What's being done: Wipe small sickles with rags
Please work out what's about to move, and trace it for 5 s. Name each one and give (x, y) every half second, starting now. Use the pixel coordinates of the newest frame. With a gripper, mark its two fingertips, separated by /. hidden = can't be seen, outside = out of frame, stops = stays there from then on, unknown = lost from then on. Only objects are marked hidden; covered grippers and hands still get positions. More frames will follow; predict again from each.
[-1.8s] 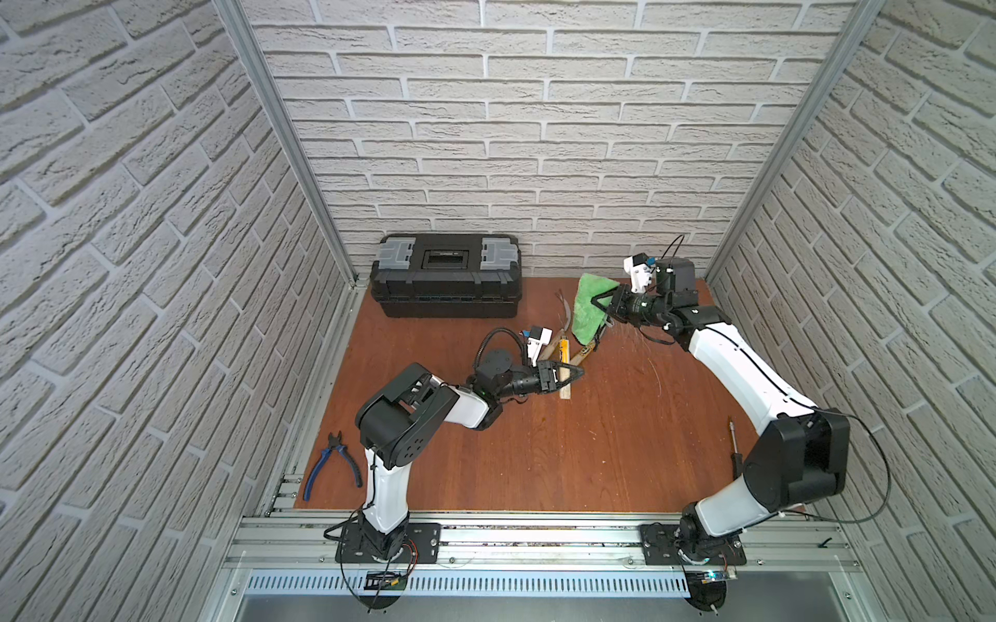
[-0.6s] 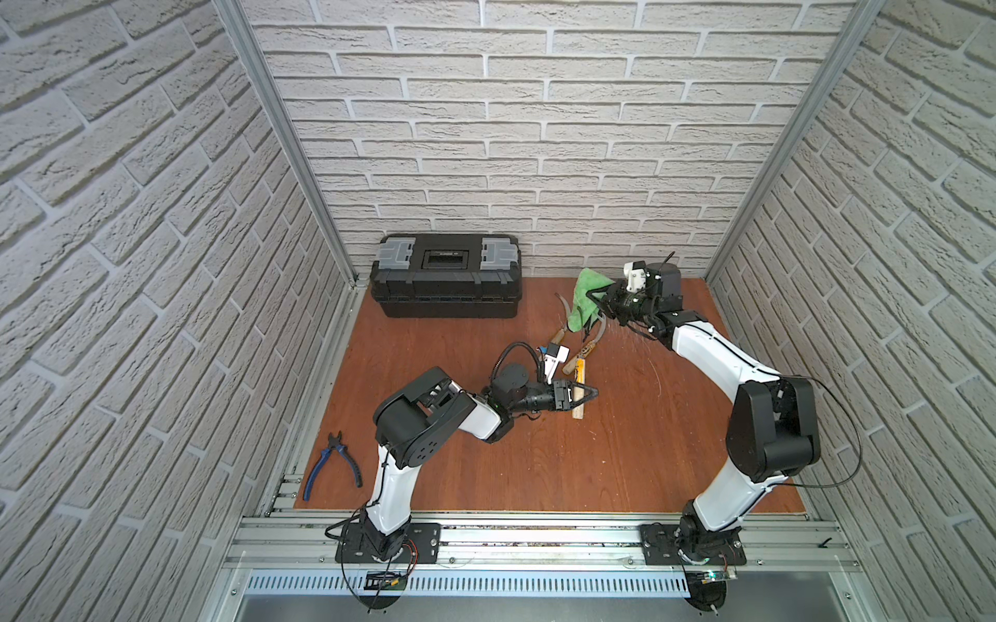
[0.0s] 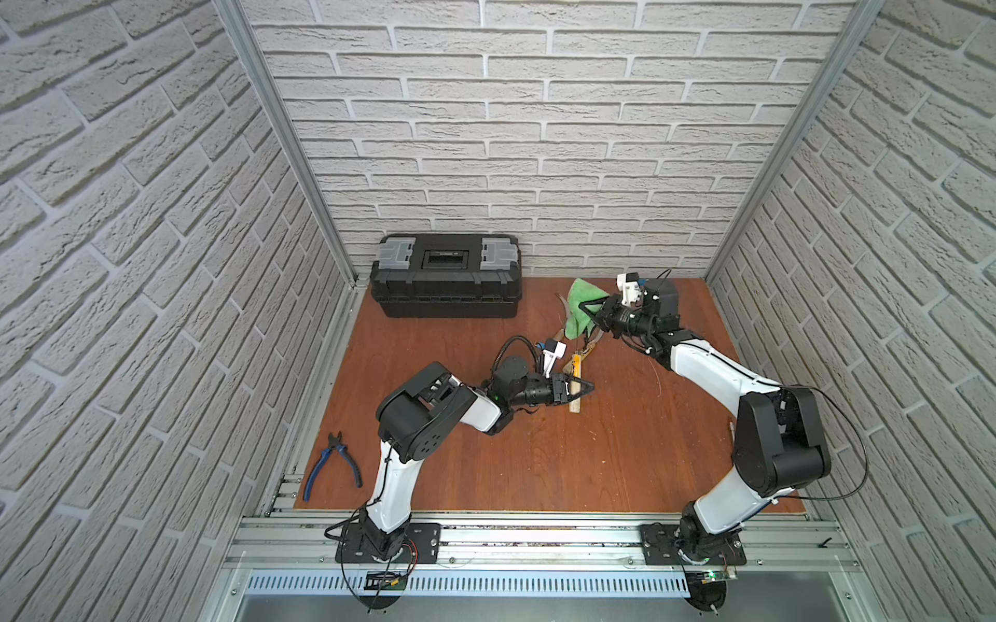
small sickle with yellow-banded wooden handle: (579, 364) (572, 357) (568, 352) (564, 355) (565, 363) (562, 375) (566, 385) (561, 394) (554, 393) (552, 391) (547, 388)
green rag with black trim: (584, 308) (580, 315) (585, 318) (597, 327) (588, 344) (578, 360) (586, 345) (583, 333) (591, 313) (582, 317) (568, 340)
robot's left gripper: (591, 390)/(594, 389) (585, 383)/(588, 381) (582, 371)/(585, 369) (574, 376)/(577, 375) (570, 384)/(576, 386) (568, 399)/(574, 400) (565, 411)/(572, 414) (555, 424)/(562, 428) (542, 419)/(549, 425) (539, 411)/(546, 417) (534, 408)/(541, 414)
robot's right gripper: (579, 305)/(581, 308) (572, 318)/(573, 320) (576, 319)/(577, 321) (612, 312)/(616, 312) (585, 335)/(590, 335) (570, 351)/(575, 351) (582, 335)/(586, 335) (576, 330)/(580, 331) (589, 304)/(594, 304) (582, 306)/(587, 305) (561, 334)/(565, 332)

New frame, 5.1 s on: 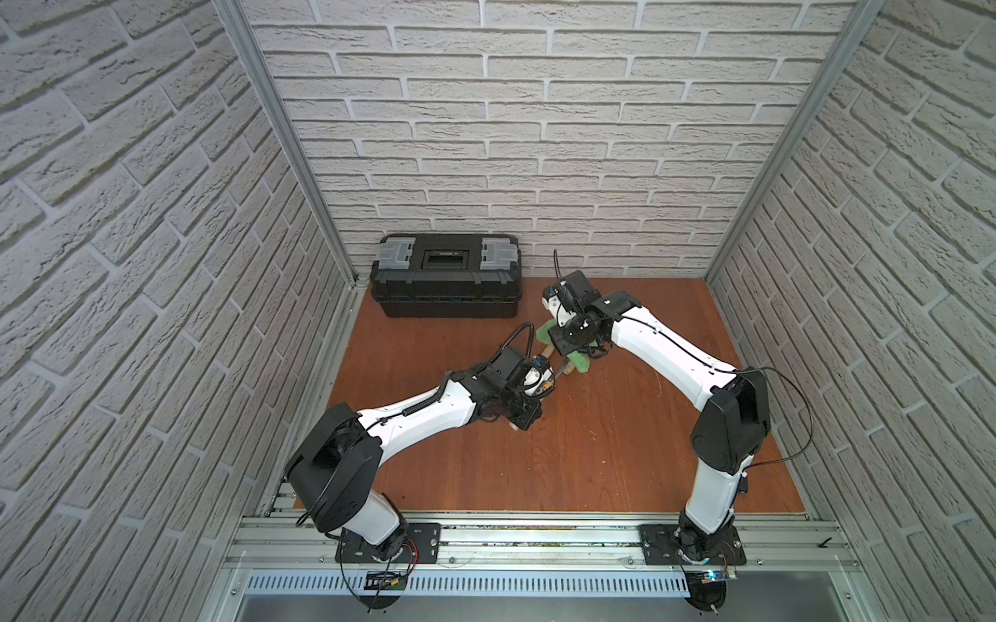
small sickle with yellow-banded wooden handle: (546, 387) (544, 390) (539, 383) (531, 364) (518, 358) (513, 368) stops
green rag with black trim: (565, 345) (557, 363) (562, 374) (611, 372) (640, 381) (640, 388) (635, 394) (630, 397) (626, 403) stops
robot's left gripper: (532, 408)/(540, 413) (532, 409)/(540, 413) (536, 401)/(543, 405) (525, 385)/(533, 388) (512, 380)/(520, 383) (505, 393)/(513, 395) (511, 388)/(520, 391) (511, 386)/(523, 389) (506, 372)/(520, 377) (474, 377)/(489, 380) (438, 379)/(456, 377)
robot's right gripper: (559, 343)/(563, 341) (552, 365)/(556, 364) (555, 368)/(558, 368) (619, 356)/(623, 357) (641, 374)/(646, 375) (640, 379)/(645, 379) (634, 384)/(638, 384) (627, 384)/(631, 385) (620, 392)/(626, 393) (601, 388)/(637, 393) (603, 378)/(639, 382)

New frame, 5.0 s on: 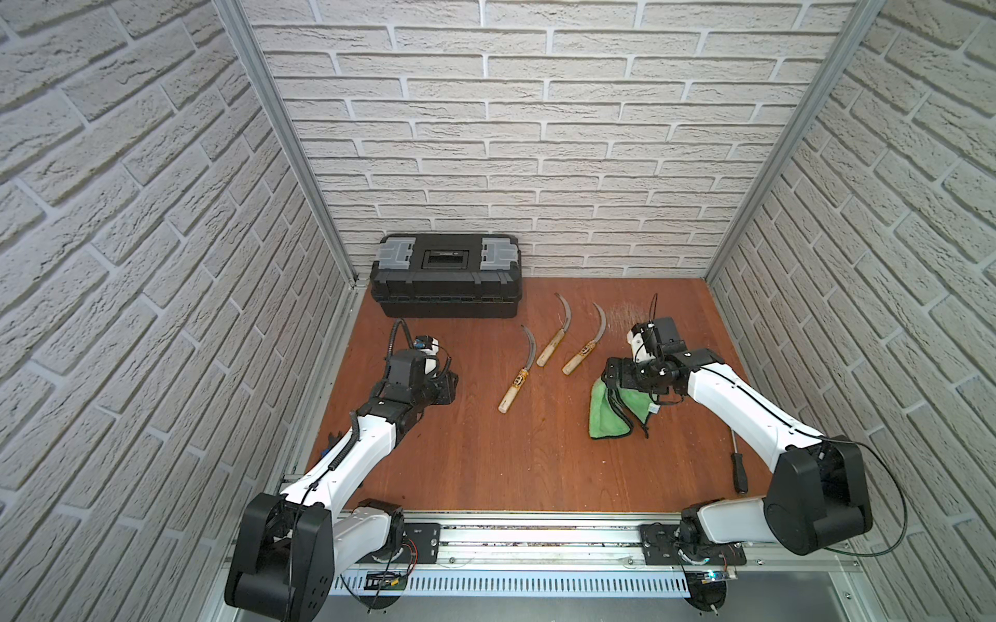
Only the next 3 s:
robot's left gripper: (439, 379)/(457, 378) (406, 378)/(441, 370) (367, 374)/(404, 362) (366, 373)/(403, 364) (377, 366)/(413, 362) stops
robot's right gripper: (603, 378)/(639, 382) (609, 373)/(645, 376) (615, 371)/(652, 369) (618, 365)/(657, 361) (626, 363)/(665, 361) (635, 356)/(673, 356) (635, 360)/(674, 361)

